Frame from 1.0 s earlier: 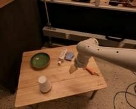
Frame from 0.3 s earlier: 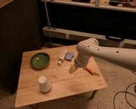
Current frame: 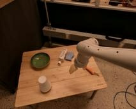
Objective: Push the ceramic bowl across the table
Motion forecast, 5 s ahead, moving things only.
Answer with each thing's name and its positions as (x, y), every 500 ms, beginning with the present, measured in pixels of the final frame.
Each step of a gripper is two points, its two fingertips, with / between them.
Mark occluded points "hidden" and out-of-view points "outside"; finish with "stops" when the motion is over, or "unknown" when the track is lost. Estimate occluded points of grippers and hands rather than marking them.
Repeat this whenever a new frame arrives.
robot's right gripper: (70, 72)/(82, 68) (70, 72)/(82, 68) (69, 66)/(80, 62) (60, 54)/(68, 50) (57, 48)/(60, 46) (57, 48)/(60, 47) (53, 50)/(56, 48) (45, 52)/(47, 50) (43, 58)/(45, 56) (41, 61)/(44, 59) (41, 63)/(44, 61)

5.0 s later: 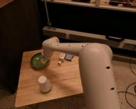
green ceramic bowl: (40, 61) (40, 61) (40, 61) (40, 61) (40, 62) (43, 63) (48, 65) (52, 68) (55, 69) (56, 69) (58, 70)
robot's right gripper: (41, 63)/(44, 61) (41, 63)/(44, 60) (41, 64)/(43, 62) (40, 66)/(42, 63) (41, 67)/(43, 65) (47, 67)/(49, 65) (51, 71)/(53, 69) (58, 70)/(60, 68) (61, 72)/(62, 70) (62, 72)/(64, 70) (64, 74)/(66, 71)

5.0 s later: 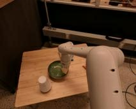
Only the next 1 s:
green ceramic bowl: (58, 70) (61, 71) (66, 73)
robot's right gripper: (64, 74)/(66, 71) (68, 75)/(70, 72) (72, 76)/(74, 74)

